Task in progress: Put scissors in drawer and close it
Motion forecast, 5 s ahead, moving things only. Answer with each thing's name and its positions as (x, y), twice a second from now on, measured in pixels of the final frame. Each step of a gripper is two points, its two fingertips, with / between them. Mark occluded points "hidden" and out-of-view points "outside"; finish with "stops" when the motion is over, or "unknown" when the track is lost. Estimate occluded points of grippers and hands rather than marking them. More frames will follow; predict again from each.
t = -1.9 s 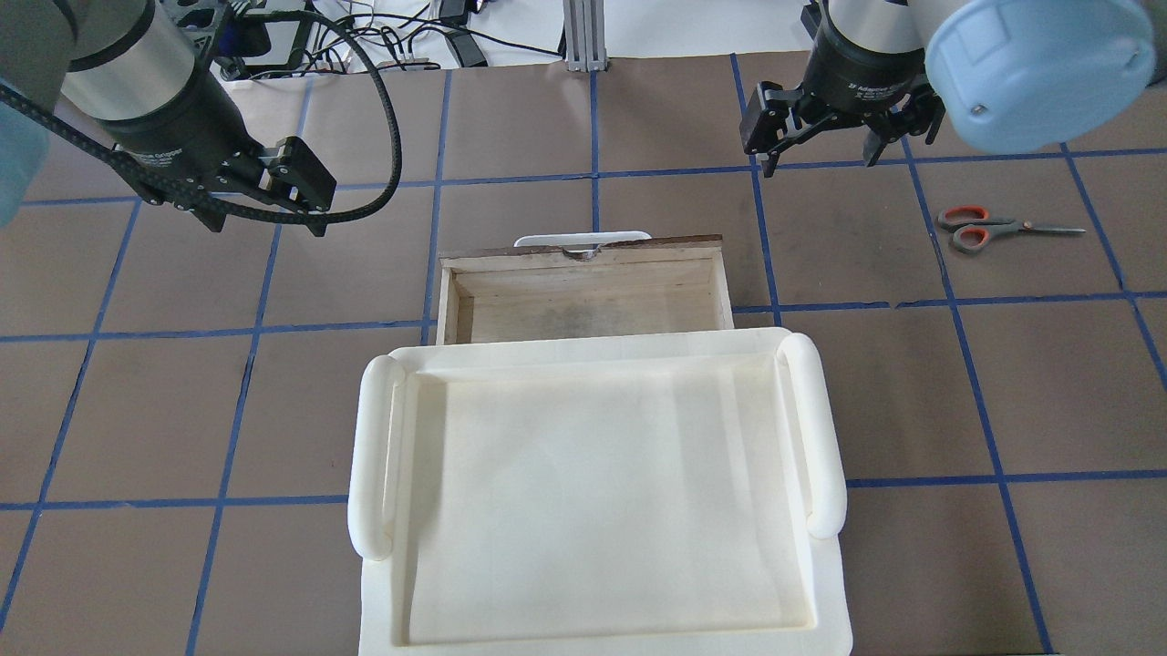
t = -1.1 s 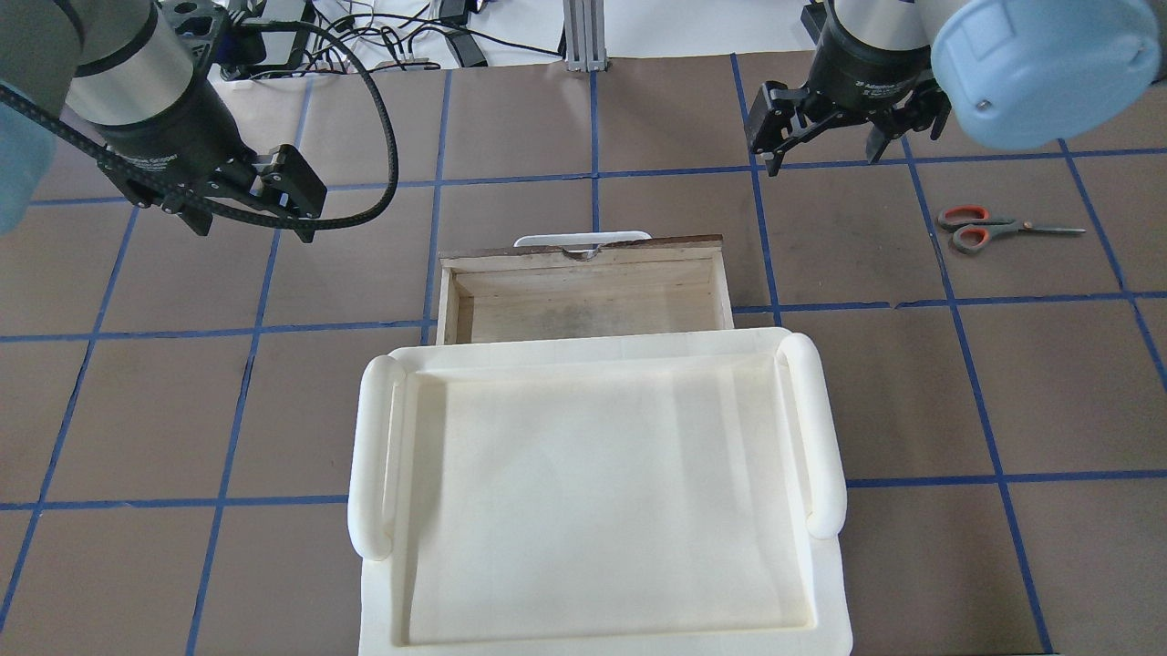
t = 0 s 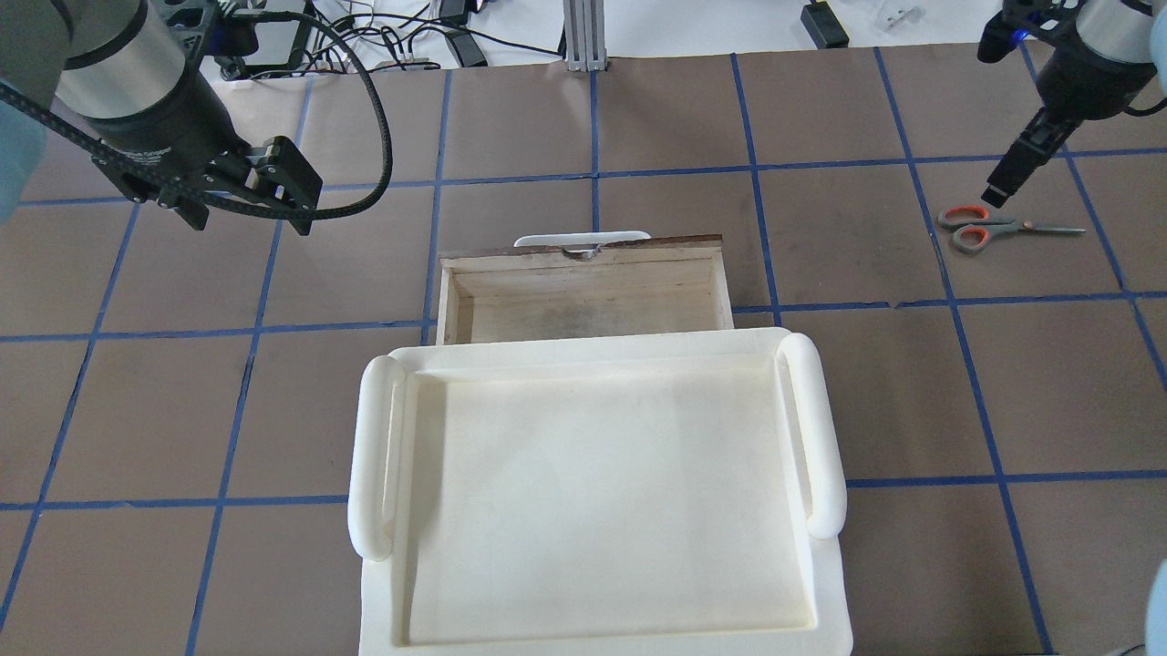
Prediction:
orange and grey scissors: (1001, 228) (1001, 228) (1001, 228) (1001, 228) (1001, 228) (1001, 228) (1001, 229) (1004, 230) (1030, 209) (1072, 176) (1040, 154)
robot's right gripper: (990, 201)/(1033, 155) (1054, 231)/(1056, 175) (1033, 242)/(1017, 188) (1012, 252)/(996, 201) (1007, 254)/(990, 206) (1008, 254)/(991, 209) (1006, 250)/(993, 214) (1003, 240)/(996, 221) (1027, 219)/(1020, 200) (1080, 183)/(1071, 161) (1033, 159)/(1023, 132)

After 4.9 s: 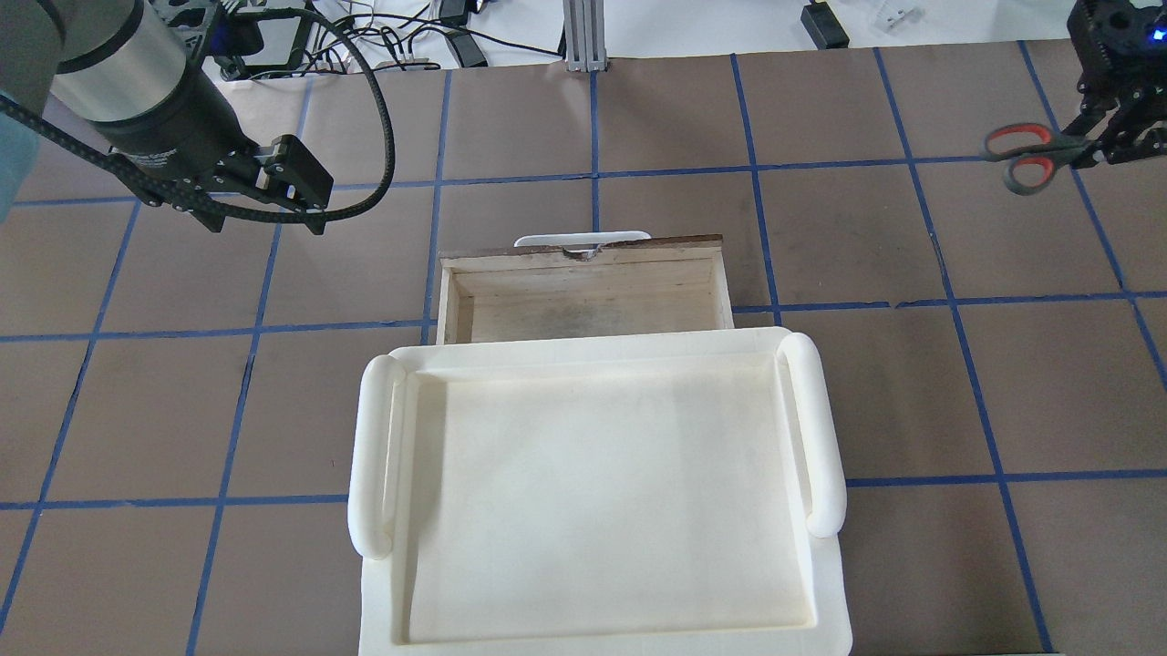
orange and grey scissors: (1069, 153) (874, 160) (731, 203) (625, 244) (608, 266) (592, 288) (580, 308) (580, 319) stops
robot's left gripper: (203, 218)/(301, 220) (202, 217)/(301, 219) (202, 218)/(301, 220) (202, 218)/(301, 220) (202, 219)/(301, 221) (202, 218)/(300, 221) (201, 219)/(300, 222) (196, 218)/(295, 221) (191, 216)/(290, 219) (184, 207)/(284, 208) (259, 176)/(354, 172)
robot's right gripper: (1050, 160)/(1040, 135) (881, 169)/(874, 141) (733, 214)/(727, 186) (613, 265)/(609, 239) (582, 299)/(578, 275) (582, 311)/(578, 288) (583, 315)/(578, 287) (589, 313)/(578, 244) (656, 249)/(659, 169) (778, 217)/(808, 136) (840, 202)/(912, 143)

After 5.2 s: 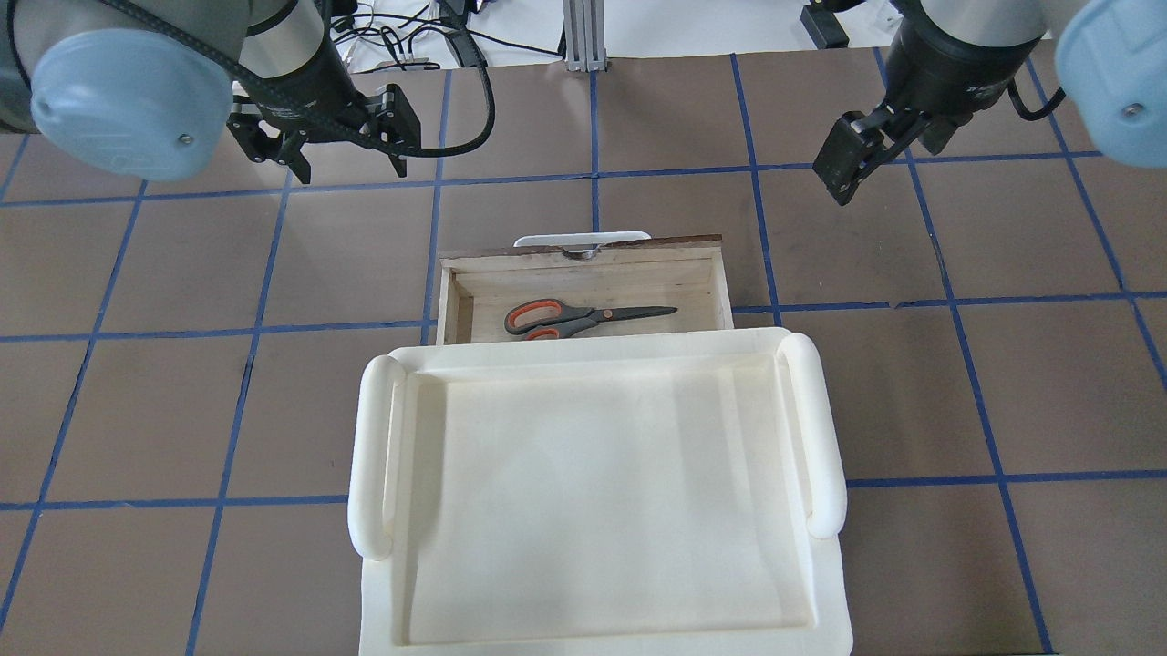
robot's left gripper: (297, 168)/(388, 162) (383, 166)/(466, 158) (447, 184)/(520, 173) (477, 213)/(545, 198) (488, 237)/(554, 220) (485, 247)/(552, 230) (485, 251)/(553, 234) (479, 261)/(550, 244) (477, 262)/(547, 244) (482, 258)/(552, 241) (481, 272)/(552, 255)
robot's right gripper: (838, 195)/(924, 150) (826, 185)/(929, 172) stops

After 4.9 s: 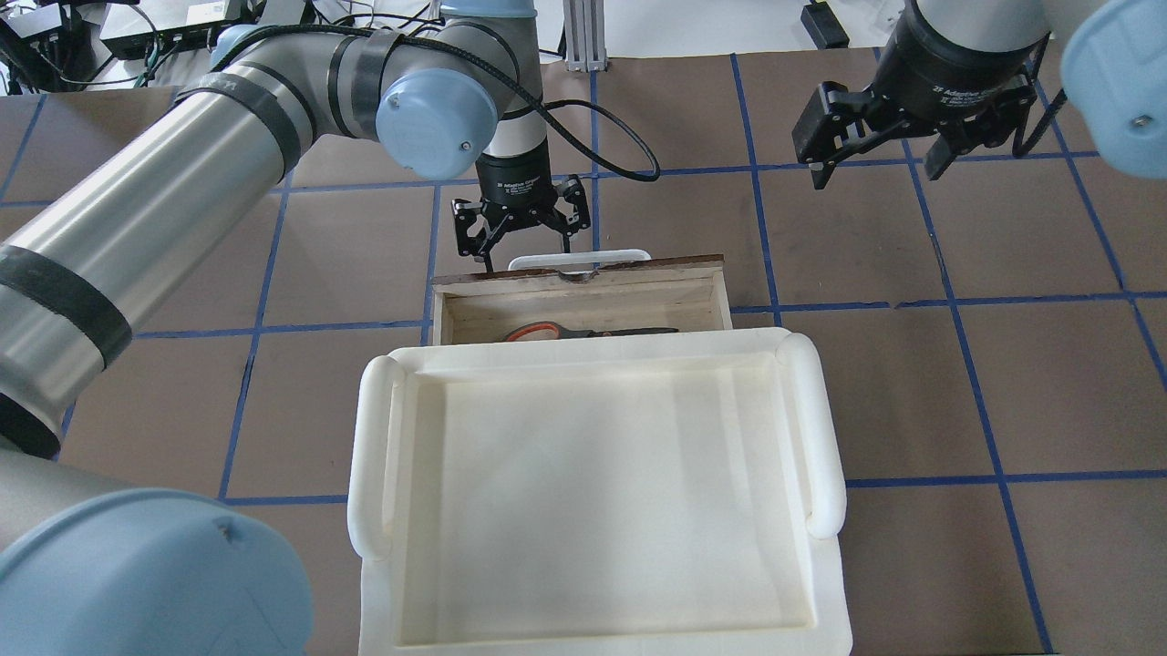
wooden drawer with white handle: (583, 317) (582, 334) (586, 352) (584, 362) (586, 381) hidden hidden hidden hidden hidden hidden
robot's left gripper: (481, 269)/(553, 253) (477, 285)/(550, 270) (482, 304)/(556, 291) (477, 320)/(552, 308) (475, 338)/(552, 327) (475, 354)/(553, 345) (472, 361)/(551, 352) (474, 369)/(554, 362) (466, 323)/(545, 312) (431, 239)/(512, 233) (320, 150)/(405, 146)

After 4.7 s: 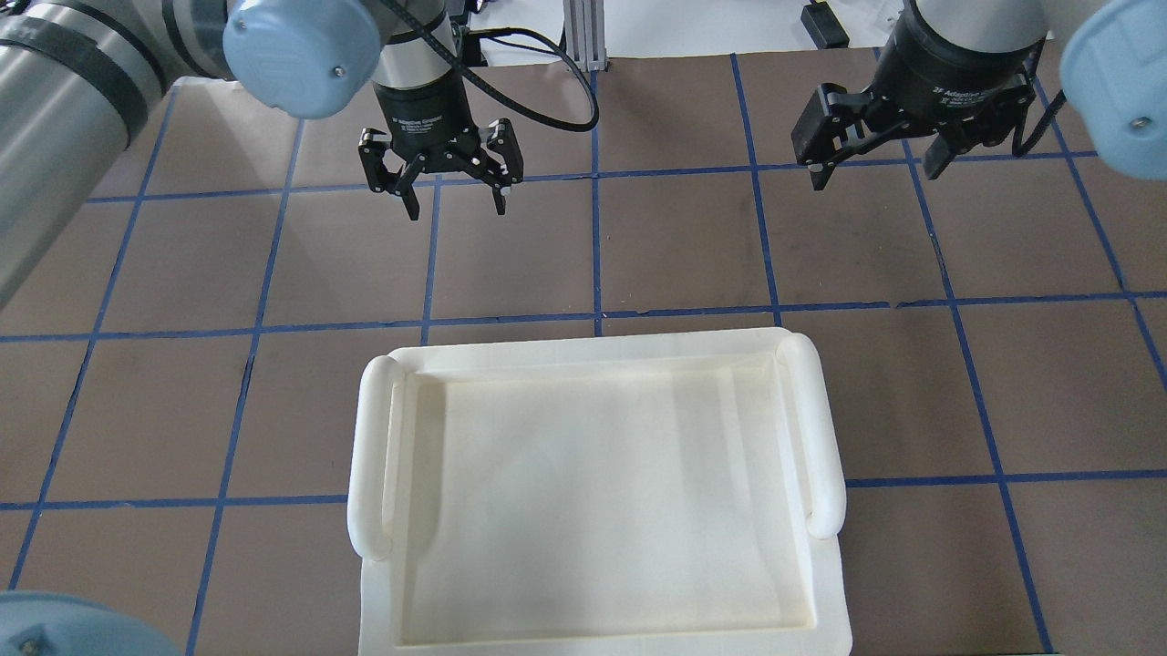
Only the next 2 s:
robot's left gripper: (404, 210)/(486, 204) (280, 132)/(368, 130) (212, 134)/(306, 133) (210, 163)/(307, 161) (214, 181)/(311, 179)

